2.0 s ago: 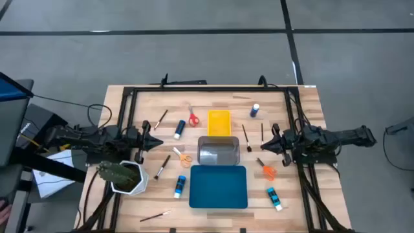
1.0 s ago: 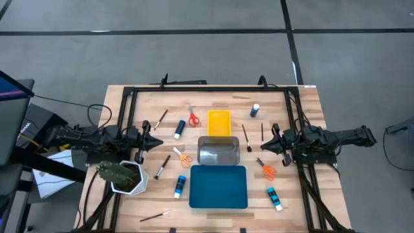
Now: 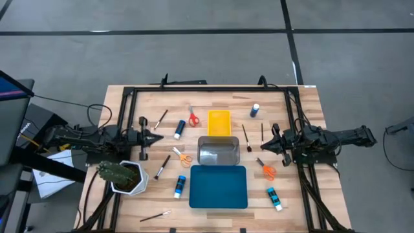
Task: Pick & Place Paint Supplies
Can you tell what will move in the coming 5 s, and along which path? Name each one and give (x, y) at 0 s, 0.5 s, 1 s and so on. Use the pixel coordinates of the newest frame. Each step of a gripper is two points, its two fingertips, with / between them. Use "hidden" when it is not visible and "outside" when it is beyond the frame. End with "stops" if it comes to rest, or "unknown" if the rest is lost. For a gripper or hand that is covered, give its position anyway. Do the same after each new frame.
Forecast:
robot's left gripper: (164, 137)/(164, 137) (159, 131)/(159, 131) (134, 111)/(134, 111) (142, 109)/(142, 109) (137, 102)/(137, 102) (141, 85)/(142, 90) (149, 82)/(153, 88) (154, 85)/(158, 90) (159, 88)/(163, 93) stops
robot's right gripper: (260, 147)/(260, 147) (260, 146)/(260, 146) (269, 131)/(269, 131) (279, 121)/(279, 121) (290, 109)/(290, 108) (294, 92)/(293, 85) (285, 76)/(293, 66) (267, 78)/(274, 71) (254, 94)/(261, 89) (254, 108)/(261, 103) (252, 108)/(259, 104)

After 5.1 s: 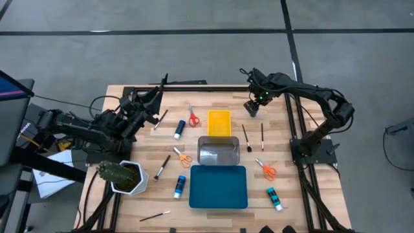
dark blue glue stick: (255, 111) (255, 111) (255, 111) (255, 111) (255, 111) (255, 111) (255, 111) (255, 110) (254, 110) (250, 110) (240, 109)
robot's right gripper: (252, 108)/(259, 104) (252, 108)/(259, 104) (253, 108)/(259, 104) (253, 111)/(257, 108) (253, 111)/(258, 108) (252, 112)/(258, 108) (252, 110)/(258, 106) (251, 109)/(256, 106) (253, 109)/(257, 107) (252, 109)/(255, 107) (242, 115)/(245, 112)

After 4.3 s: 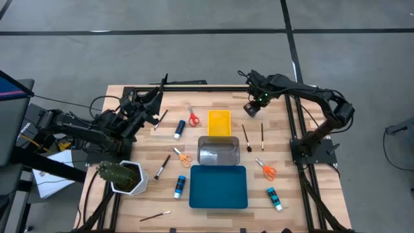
dark blue glue stick: (254, 110) (244, 109) (234, 108) (223, 107) (223, 111) (222, 114) (222, 116) stops
robot's left gripper: (159, 87)/(162, 92) (160, 88)/(164, 93) (163, 91)/(167, 96) (163, 91)/(167, 96) (165, 93)/(170, 98) (166, 93)/(170, 99) (165, 93)/(170, 98) (165, 93)/(170, 98) (165, 93)/(170, 98) (166, 93)/(170, 99) (169, 96)/(174, 102)
robot's right gripper: (253, 109)/(257, 107) (247, 116)/(250, 114) (231, 104)/(234, 101) (224, 108)/(227, 104) (223, 113)/(226, 110) (221, 115)/(224, 112) (223, 117)/(226, 114) (223, 116)/(226, 113) (222, 117)/(226, 114) (221, 116)/(227, 110) (220, 109)/(226, 103)

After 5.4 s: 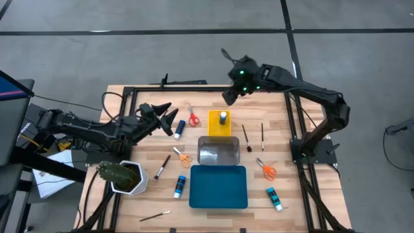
dark blue glue stick: (179, 129) (179, 129) (179, 129) (179, 129) (179, 129) (179, 129) (182, 125) (184, 121) (186, 116) (193, 98) (199, 93)
robot's left gripper: (172, 104)/(178, 109) (178, 91)/(186, 97) (180, 120)/(188, 122) (180, 126)/(189, 128) (179, 121)/(187, 124) (178, 122)/(186, 124) (177, 123)/(185, 125) (177, 124)/(181, 125) (183, 111)/(187, 108) (192, 93)/(193, 90) (199, 89)/(200, 85)
robot's right gripper: (223, 94)/(230, 89) (226, 89)/(233, 84) (228, 91)/(235, 86) (227, 92)/(234, 86) (227, 93)/(234, 87) (227, 93)/(234, 87) (227, 93)/(234, 87) (227, 93)/(234, 87) (228, 93)/(234, 86) (219, 100)/(220, 89) (214, 106)/(210, 95)

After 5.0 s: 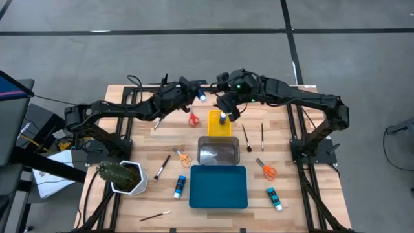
dark blue glue stick: (199, 93) (203, 93) (206, 94) (206, 95) (206, 95) (206, 95) (206, 95) (206, 95) (207, 90) (209, 84) (211, 81)
robot's left gripper: (199, 89)/(200, 85) (205, 88)/(204, 84) (208, 91)/(207, 87) (208, 90)/(207, 86) (208, 90)/(207, 86) (208, 89)/(207, 85) (208, 90)/(207, 85) (208, 89)/(207, 84) (208, 89)/(207, 85) (206, 86)/(204, 80) (196, 74)/(196, 67)
robot's right gripper: (214, 106)/(210, 95) (209, 107)/(205, 97) (208, 106)/(203, 97) (209, 105)/(205, 95) (208, 105)/(205, 100) (207, 110)/(203, 103) (206, 108)/(202, 102) (207, 107)/(203, 100) (206, 104)/(203, 100) (206, 100)/(204, 96) (210, 88)/(209, 83)

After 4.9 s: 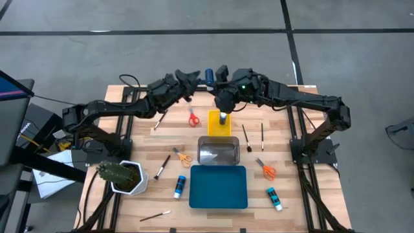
dark blue glue stick: (210, 80) (215, 87) (219, 100) (222, 118) (226, 121) (227, 123) (225, 125) (224, 128) (226, 128) (225, 128) (221, 128)
robot's left gripper: (200, 78)/(199, 71) (175, 70)/(178, 66) (177, 82)/(183, 82) (180, 85)/(186, 87) stops
robot's right gripper: (208, 90)/(207, 85) (215, 87)/(216, 82) (216, 99)/(217, 95) (220, 114)/(221, 110) (227, 117)/(229, 114) (224, 122)/(226, 119) (223, 124)/(225, 121) (221, 126)/(223, 123) (224, 125)/(226, 122) stops

